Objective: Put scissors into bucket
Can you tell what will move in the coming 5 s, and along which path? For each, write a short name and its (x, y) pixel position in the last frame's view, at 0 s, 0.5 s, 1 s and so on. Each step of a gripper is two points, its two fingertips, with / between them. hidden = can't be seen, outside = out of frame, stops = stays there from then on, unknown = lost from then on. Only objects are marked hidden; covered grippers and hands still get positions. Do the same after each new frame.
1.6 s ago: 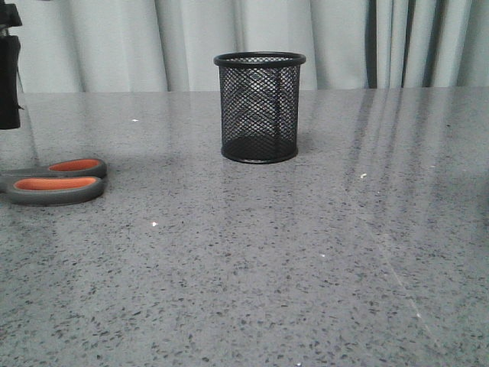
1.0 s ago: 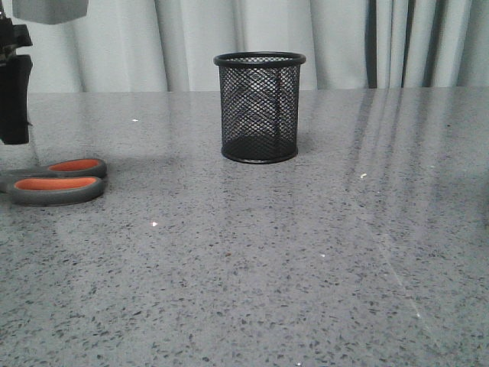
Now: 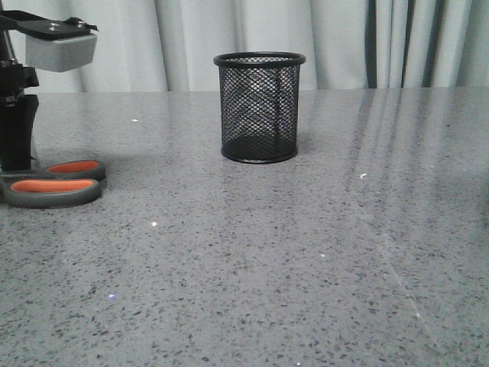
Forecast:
grey and orange scissors: (35, 184) (33, 186) (60, 112) (57, 8) hidden hidden hidden hidden (269, 4) (289, 3) (309, 5)
robot's left gripper: outside outside (26, 118)/(12, 128) outside/(22, 2) outside outside outside outside outside stops

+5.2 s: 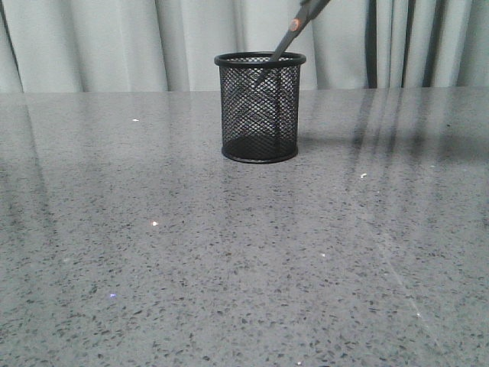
grey and orange scissors: (313, 6) (306, 22) (300, 39) (294, 55) stops

